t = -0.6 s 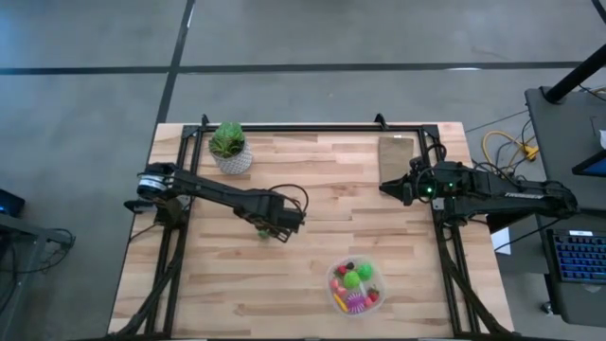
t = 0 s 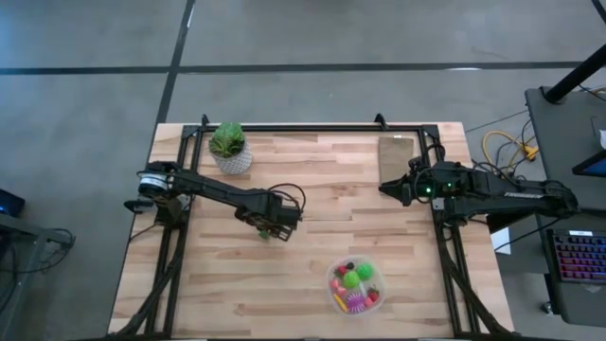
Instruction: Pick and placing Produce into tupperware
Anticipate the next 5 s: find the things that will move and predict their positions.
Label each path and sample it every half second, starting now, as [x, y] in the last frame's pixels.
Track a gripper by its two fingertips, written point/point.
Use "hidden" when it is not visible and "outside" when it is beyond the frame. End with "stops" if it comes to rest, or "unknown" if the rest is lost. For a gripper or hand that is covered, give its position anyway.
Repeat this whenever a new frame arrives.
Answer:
orange toy carrot: [270, 225] [293, 239] [317, 252] [340, 270] [358, 279] [358, 280] [365, 286] stops
robot's left gripper: [265, 223]/[275, 229] [266, 226]/[274, 230] [297, 228]/[304, 235] [331, 279]/[333, 287] [353, 280]/[356, 288] [351, 279]/[355, 287] [352, 273]/[356, 283] [340, 242]/[340, 255] [297, 211]/[295, 226] [254, 200]/[246, 213] [238, 193]/[233, 205]
robot's right gripper: [379, 188]/[381, 185] [379, 188]/[381, 185] [379, 188]/[381, 185] [379, 188]/[382, 185] [379, 187]/[382, 184] [379, 188]/[382, 185] [379, 188]/[382, 185] [387, 177]/[387, 176] [427, 180]/[421, 173] [481, 181]/[472, 168] [459, 196]/[451, 181]

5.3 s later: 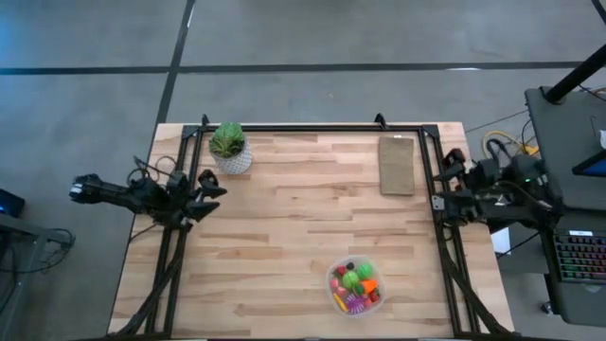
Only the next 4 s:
robot's right gripper: [435, 193]/[430, 180] [409, 199]/[404, 187] [392, 205]/[388, 194] stops

